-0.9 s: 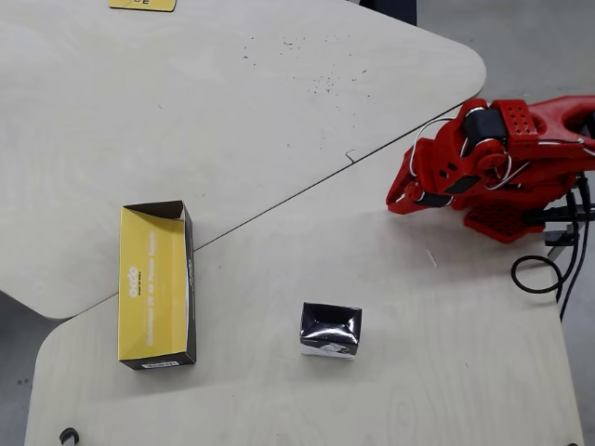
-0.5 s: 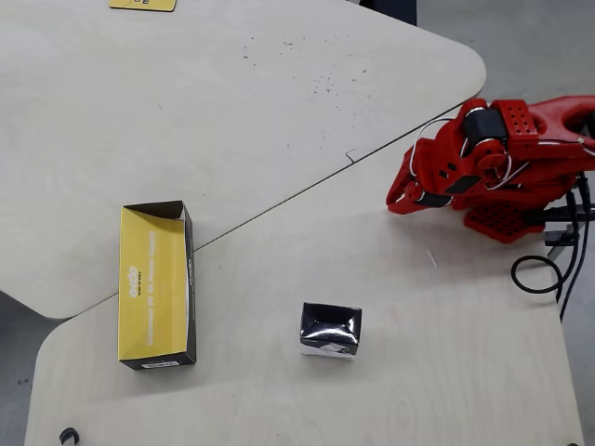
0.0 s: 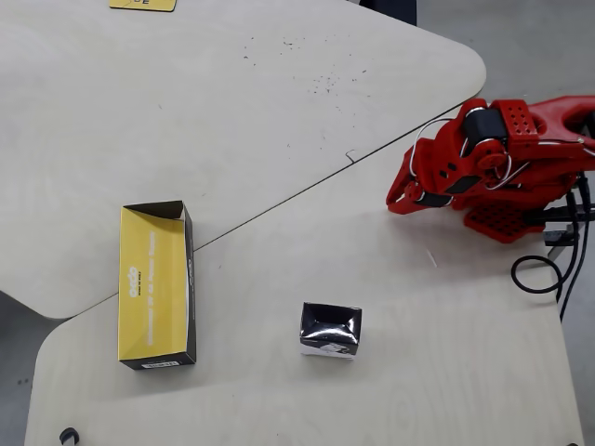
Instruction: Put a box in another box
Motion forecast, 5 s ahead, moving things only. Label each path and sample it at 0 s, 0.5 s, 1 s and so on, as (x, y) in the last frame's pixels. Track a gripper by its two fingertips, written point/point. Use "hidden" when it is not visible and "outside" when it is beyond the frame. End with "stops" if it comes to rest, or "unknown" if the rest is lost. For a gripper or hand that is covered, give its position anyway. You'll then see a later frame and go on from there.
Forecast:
gripper: (391, 207)/(391, 207) (391, 207)/(391, 207) (391, 207)/(391, 207) (391, 207)/(391, 207) (390, 214)/(390, 217) (344, 160)/(338, 174) (316, 188)/(293, 220) (351, 260)/(344, 314) (340, 283)/(338, 345) (326, 303)/(323, 364) (332, 313)/(328, 354)

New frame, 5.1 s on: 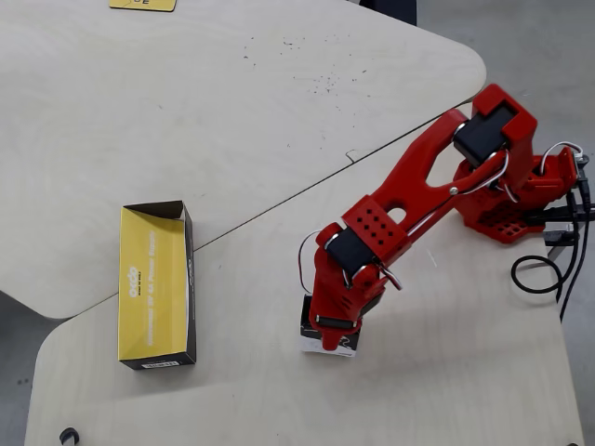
small black and white box: (330, 326) (315, 298) (243, 270) (186, 271) (162, 276) (163, 301) stops
gripper: (332, 313)/(329, 345) (320, 285)/(314, 314) (239, 251)/(222, 273) (190, 281)/(163, 289) (170, 279)/(142, 282) (175, 275)/(127, 284) (220, 256)/(183, 287) (327, 206)/(326, 211) (377, 219)/(377, 219) (388, 225)/(388, 225) (393, 224)/(393, 224)

